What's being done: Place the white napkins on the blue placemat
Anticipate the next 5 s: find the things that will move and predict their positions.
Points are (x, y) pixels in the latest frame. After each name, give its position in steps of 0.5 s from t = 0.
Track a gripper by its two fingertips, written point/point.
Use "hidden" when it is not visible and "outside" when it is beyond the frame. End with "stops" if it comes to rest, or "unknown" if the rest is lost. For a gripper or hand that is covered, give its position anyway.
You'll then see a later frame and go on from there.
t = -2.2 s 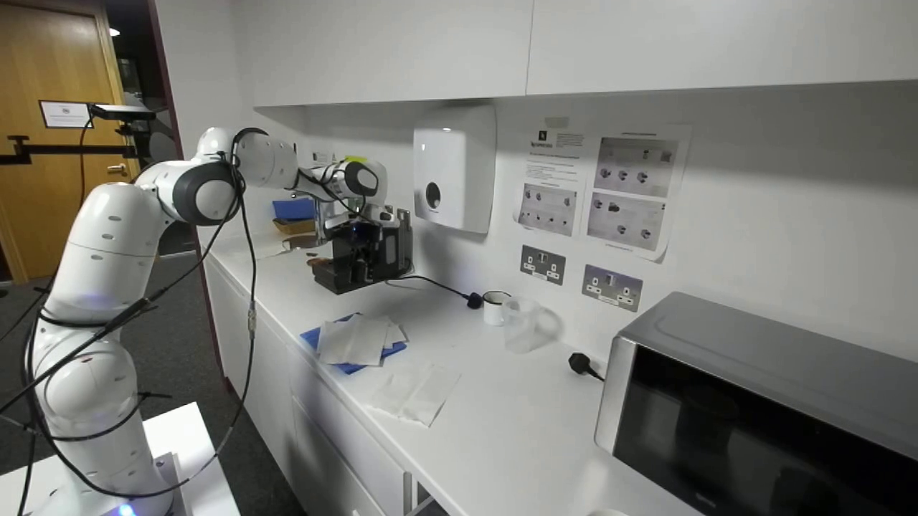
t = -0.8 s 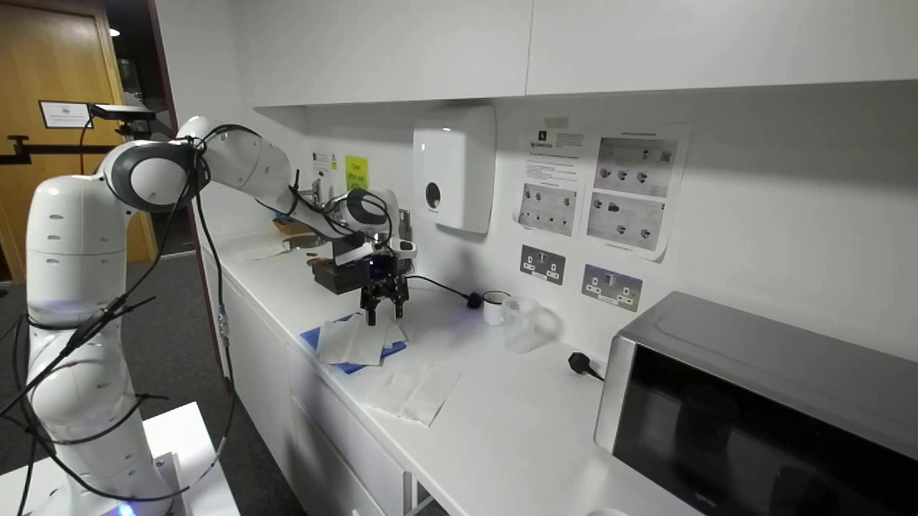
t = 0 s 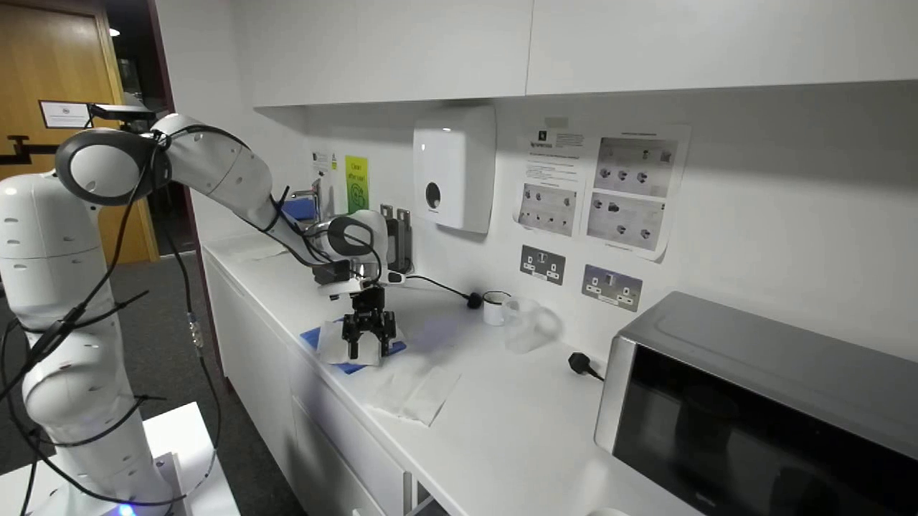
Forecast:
gripper: (383, 359)/(356, 360) (388, 370)/(357, 373) (390, 382)/(358, 385) (392, 384)/(360, 389) (395, 382)/(363, 388) (397, 383)/(365, 389) (400, 382)/(367, 391) (400, 385)/(367, 393) (401, 388)/(369, 396) (402, 390)/(372, 398) (394, 398)/(382, 401)

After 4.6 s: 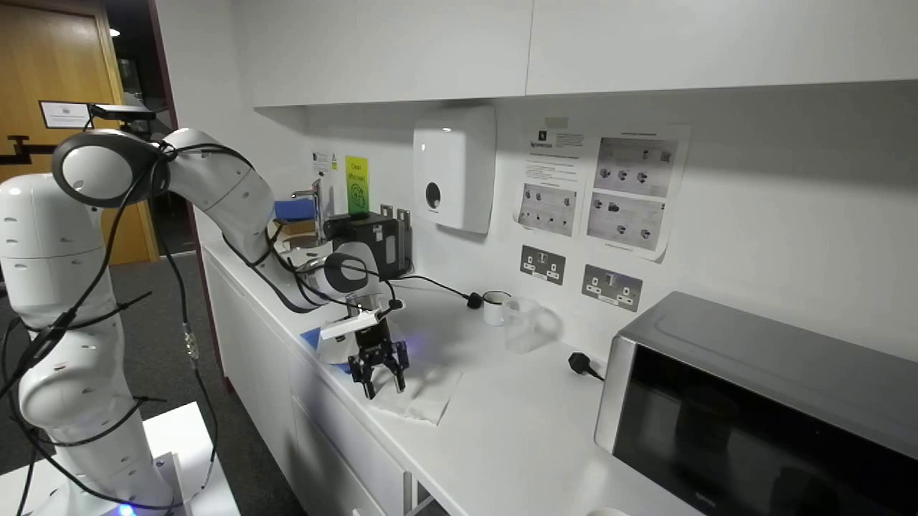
white paper napkin: (417, 391) (425, 390) (427, 390) (424, 387) (412, 376) (391, 361) (369, 346) (362, 343) (359, 338) (356, 331) (355, 329)
gripper: (401, 392)/(374, 399) (392, 399)/(384, 401) (388, 401)/(388, 401) (388, 394)/(388, 394) (381, 373)/(381, 373) (367, 349)/(367, 349) (345, 334)/(345, 334) (336, 329)/(336, 329) (329, 320)/(329, 320) (327, 307)/(327, 307) (328, 304)/(328, 303)

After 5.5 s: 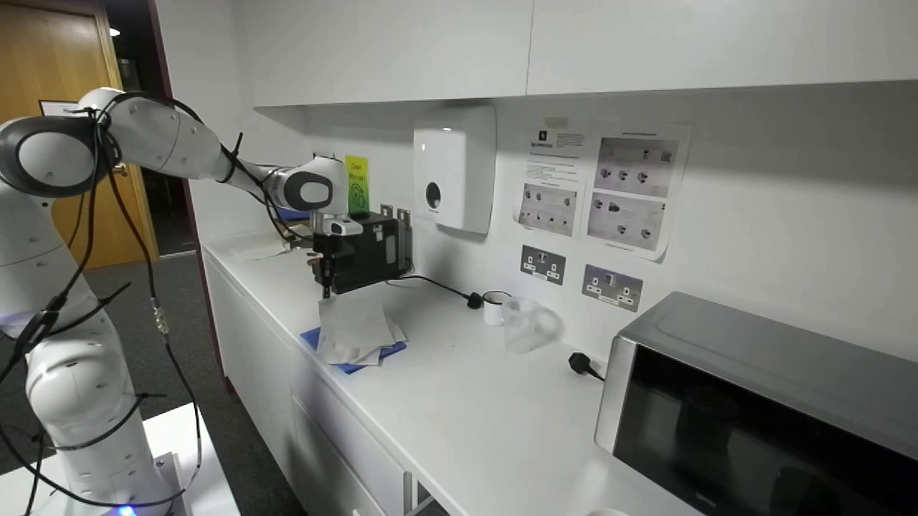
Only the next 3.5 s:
gripper: (328, 300)/(328, 300) (326, 294)/(326, 294) (326, 295)/(327, 290) (326, 292)/(327, 285) (334, 289)/(329, 288) (347, 319)/(332, 318) (345, 345)/(328, 341) (345, 344)/(328, 340)

